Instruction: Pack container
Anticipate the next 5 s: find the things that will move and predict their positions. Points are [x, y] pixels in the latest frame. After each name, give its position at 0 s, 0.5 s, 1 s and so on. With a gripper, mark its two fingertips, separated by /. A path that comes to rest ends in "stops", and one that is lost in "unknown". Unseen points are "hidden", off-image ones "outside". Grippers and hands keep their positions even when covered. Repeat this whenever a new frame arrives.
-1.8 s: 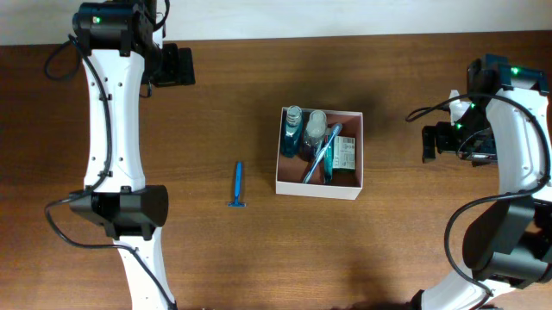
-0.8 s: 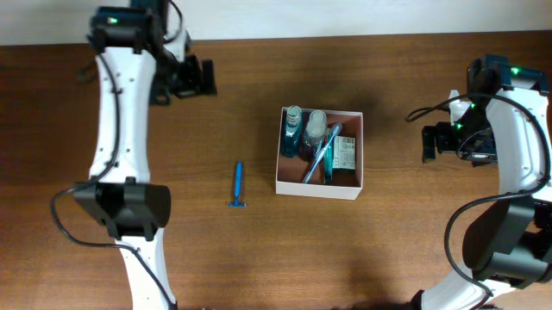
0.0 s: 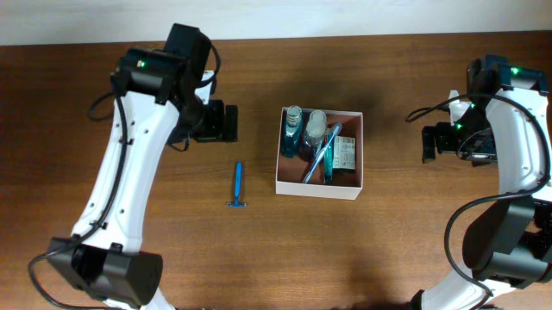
blue disposable razor: [237, 184] [237, 184] [237, 184] [237, 184] [237, 184] [237, 184] [236, 184] [233, 183] [235, 86] hidden hidden
robot's left gripper: [186, 139]/[233, 137] [196, 148]/[240, 146] [212, 175]/[253, 175] [214, 182]/[253, 181] [216, 184]/[254, 182] [218, 185]/[254, 184] [236, 187]/[240, 186] [232, 182]/[234, 182] [242, 79]/[245, 78] [361, 107]/[363, 109] [352, 132]/[354, 134]

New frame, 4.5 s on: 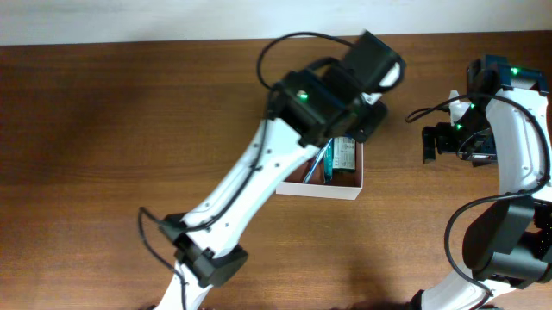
robot's left gripper: [361, 107]/[363, 109] [352, 132]/[354, 134] [347, 135]/[350, 138] [336, 131]/[343, 136] [323, 118]/[358, 145] [308, 90]/[353, 124] [195, 146]/[253, 167] [158, 191]/[220, 203] [169, 188]/[229, 201] [195, 179]/[244, 194] [187, 192]/[231, 206]

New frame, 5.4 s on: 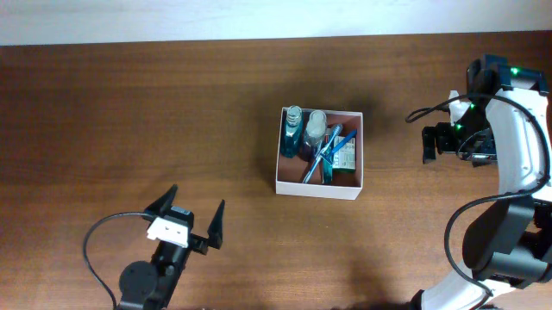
robot's left gripper: [178, 186]/[222, 201] [168, 187]/[214, 204] [162, 192]/[208, 203] stops
robot's right gripper: [425, 162]/[469, 165] [425, 162]/[469, 165] [425, 162]/[469, 165] [425, 162]/[469, 165] [425, 162]/[469, 165] [425, 162]/[469, 165] [419, 154]/[474, 147] [440, 185]/[505, 177] [389, 190]/[440, 172] [374, 195]/[423, 174] [377, 192]/[428, 172]

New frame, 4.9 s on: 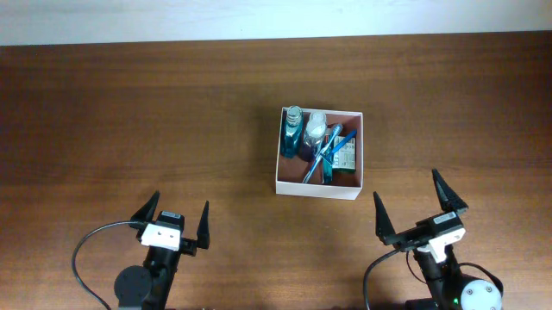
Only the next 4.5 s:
robot's right gripper: [377, 192]/[428, 172] [376, 192]/[426, 172] [375, 191]/[425, 172] [370, 192]/[418, 174] [364, 198]/[408, 180] [362, 202]/[404, 185] stops

